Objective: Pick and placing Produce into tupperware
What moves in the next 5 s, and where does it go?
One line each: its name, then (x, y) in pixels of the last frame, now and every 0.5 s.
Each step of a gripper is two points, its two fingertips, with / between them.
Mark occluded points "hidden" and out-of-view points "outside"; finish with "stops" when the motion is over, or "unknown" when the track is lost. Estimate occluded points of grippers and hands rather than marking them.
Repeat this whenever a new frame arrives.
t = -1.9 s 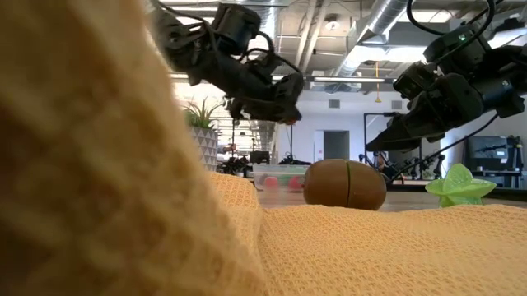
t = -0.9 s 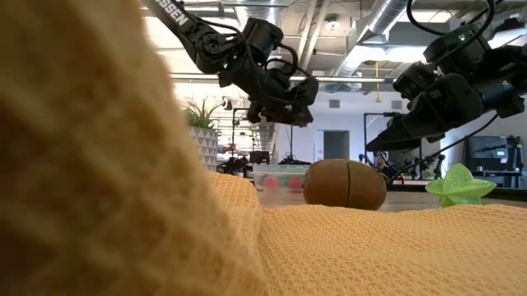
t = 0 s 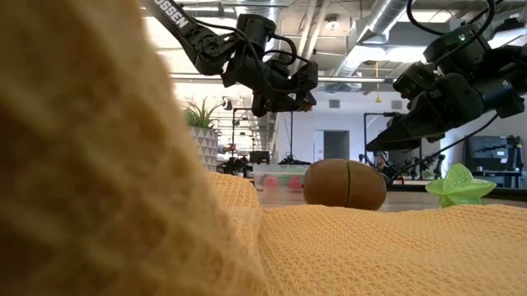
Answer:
small red-orange toy fruit: (305, 105) (314, 125) (317, 144) (311, 148) (305, 153) (300, 159) (299, 171) (300, 181) stops
robot's left gripper: (304, 105)/(314, 100) (315, 129)/(325, 125) (315, 144)/(325, 142) (311, 146)/(321, 145) (303, 151)/(312, 153) (298, 157)/(306, 161) (297, 157)/(307, 161) (303, 148)/(314, 152) (289, 141)/(293, 143) (273, 128)/(271, 127) (236, 135)/(233, 139)
robot's right gripper: (379, 138)/(366, 149) (381, 141)/(368, 151) (383, 145)/(370, 155) (383, 145)/(370, 155) (383, 145)/(370, 155) (383, 144)/(370, 156) (383, 144)/(370, 156) (384, 146)/(371, 157) (388, 152)/(375, 163) stops

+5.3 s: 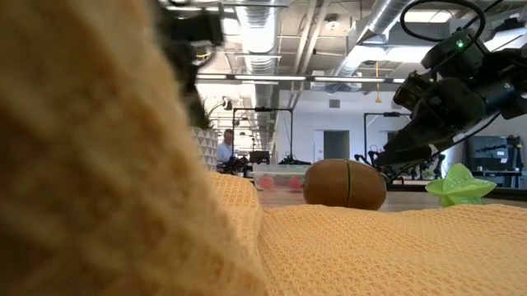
robot's left gripper: (207, 123)/(209, 126) (159, 112)/(163, 111) (149, 116)/(153, 116) stops
robot's right gripper: (385, 149)/(375, 163) (355, 146)/(347, 158) (330, 190)/(320, 198) (313, 185)/(305, 193) (303, 196)/(297, 201) (307, 201)/(301, 206) (307, 202)/(302, 207) (307, 197)/(302, 202) (313, 157)/(304, 165) (303, 107)/(298, 112) (293, 108)/(296, 109)

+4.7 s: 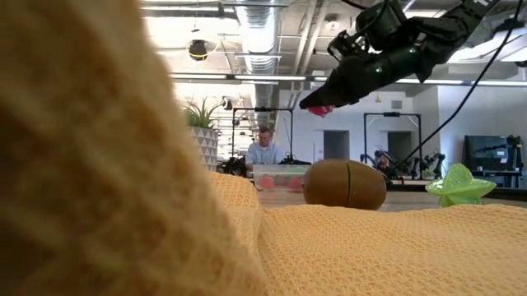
pink striped toy onion: (320, 102) (308, 117) (295, 140) (294, 149) (294, 153) (293, 159) (288, 167) (283, 175) stops
robot's right gripper: (301, 105)/(300, 107) (288, 118)/(292, 118) (275, 142)/(282, 142) (274, 151)/(282, 152) (274, 151)/(283, 152) (274, 150)/(283, 152) (273, 146)/(283, 148) (288, 133)/(293, 135) (334, 130)/(327, 134) (389, 103)/(368, 118) (465, 93)/(419, 119)

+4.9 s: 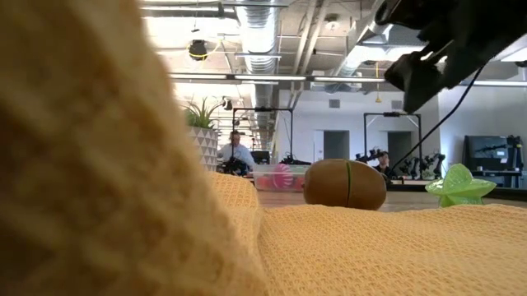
green toy starfruit: (460, 188) (460, 188) (460, 188) (460, 188) (460, 188) (460, 188) (466, 188) (466, 188) (465, 188) (464, 188) (454, 178)
robot's right gripper: (448, 86)/(408, 113) (492, 155)/(439, 167) (495, 169)/(444, 177) (496, 167)/(441, 175) (484, 168)/(428, 173) (488, 169)/(423, 170) (495, 188)/(426, 187) (513, 204)/(443, 202) (502, 203)/(441, 202) (500, 203)/(443, 202) (493, 198)/(444, 198)

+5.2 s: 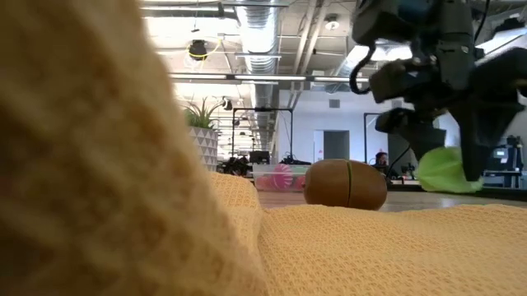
green toy starfruit: (447, 171) (394, 139) (355, 136) (324, 133) (299, 126) (297, 123) (295, 131) (299, 149) stops
robot's right gripper: (474, 179)/(432, 183) (411, 145)/(382, 153) (364, 142)/(344, 148) (329, 139)/(316, 142) (300, 132)/(294, 131) (294, 128)/(295, 126) (289, 137)/(292, 135) (295, 154)/(299, 152) stops

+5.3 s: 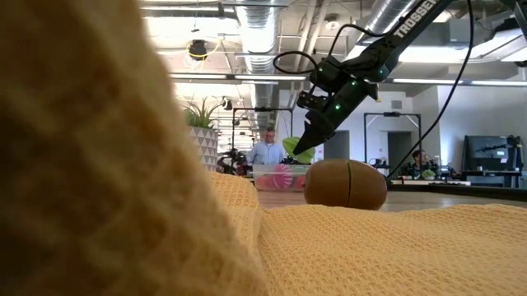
green toy starfruit: (298, 150) (299, 150) (300, 150) (300, 150) (300, 151) (302, 153) (301, 161) (301, 167) stops
robot's right gripper: (294, 153)/(297, 153) (295, 154)/(298, 154) (295, 154)/(299, 154) (295, 154)/(299, 154) (295, 155)/(299, 155) (298, 157)/(301, 157) (298, 158)/(302, 157) (299, 146)/(303, 148) (336, 146)/(338, 153) (349, 142)/(346, 152) (351, 136)/(344, 148)

